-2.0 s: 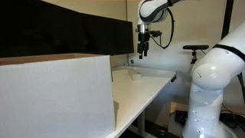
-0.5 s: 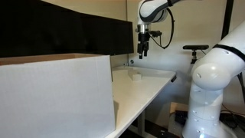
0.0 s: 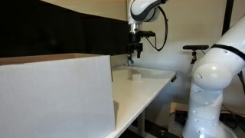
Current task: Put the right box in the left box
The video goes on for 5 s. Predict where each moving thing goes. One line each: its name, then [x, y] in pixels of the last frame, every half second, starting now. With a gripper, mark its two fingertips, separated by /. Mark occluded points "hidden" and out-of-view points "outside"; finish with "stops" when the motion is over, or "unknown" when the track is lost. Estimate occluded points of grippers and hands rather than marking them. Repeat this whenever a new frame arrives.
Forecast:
gripper: [139, 58]/[131, 60] [132, 61]/[122, 62] [129, 61]/[118, 61] [135, 60]/[125, 61] [145, 60]/[135, 62] [148, 62]/[139, 64] [141, 64]/[132, 66] [129, 66]/[119, 68] [125, 66]/[116, 68] [130, 66]/[120, 67] [131, 66]/[122, 68]

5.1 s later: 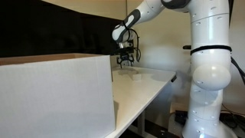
gripper: [132, 67]/[122, 68] [135, 67]/[126, 69] [138, 68]/[129, 71] [139, 70]/[130, 73] [140, 71]/[131, 74] [139, 72]/[131, 74] [139, 74]/[130, 76] [139, 74]/[131, 76] [139, 74]/[131, 76] [139, 73]/[131, 75] [138, 70]/[130, 71]

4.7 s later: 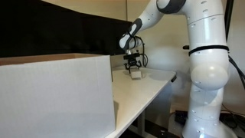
small white box: [135, 73] [133, 68] [131, 64] [128, 59] [127, 55] [126, 51] [125, 48] [125, 44] [128, 40] [130, 35] [131, 33]
gripper: [139, 72]/[131, 74] [137, 68]/[129, 69] [134, 63]/[125, 64] [131, 59]/[122, 60] [131, 54]/[121, 55] [129, 51]/[119, 52] [128, 48]/[118, 50] [128, 44]/[118, 47] [131, 41]/[122, 44] [134, 36]/[124, 39] [132, 35]/[122, 37]

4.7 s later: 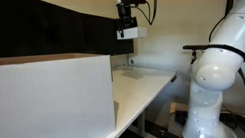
small white box: [131, 33] [131, 33] [130, 32] [128, 34] [124, 35] [119, 36] [114, 35] [110, 35] [103, 34] [92, 35] [80, 33]
gripper: [133, 35]/[123, 38] [132, 35]/[121, 37] [131, 35]/[121, 37] [131, 37]/[120, 38] [126, 39]/[115, 40] [121, 39]/[110, 41] [118, 39]/[107, 41] [112, 38]/[101, 40] [105, 38]/[92, 40] [98, 40]/[79, 43] [88, 39]/[65, 42]

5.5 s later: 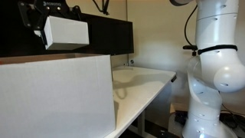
small white box: [65, 34] [55, 43] [52, 49] [54, 52] [56, 55] [58, 58] [60, 63] [60, 65] stops
gripper: [77, 42]/[50, 45] [69, 50]/[41, 54] [66, 53]/[39, 57] [68, 54]/[43, 58] [71, 55]/[47, 59] [72, 57]/[49, 63] [73, 59]/[50, 65] [74, 58]/[49, 64] [73, 56]/[47, 62] [72, 51]/[44, 56] [71, 48]/[43, 53]

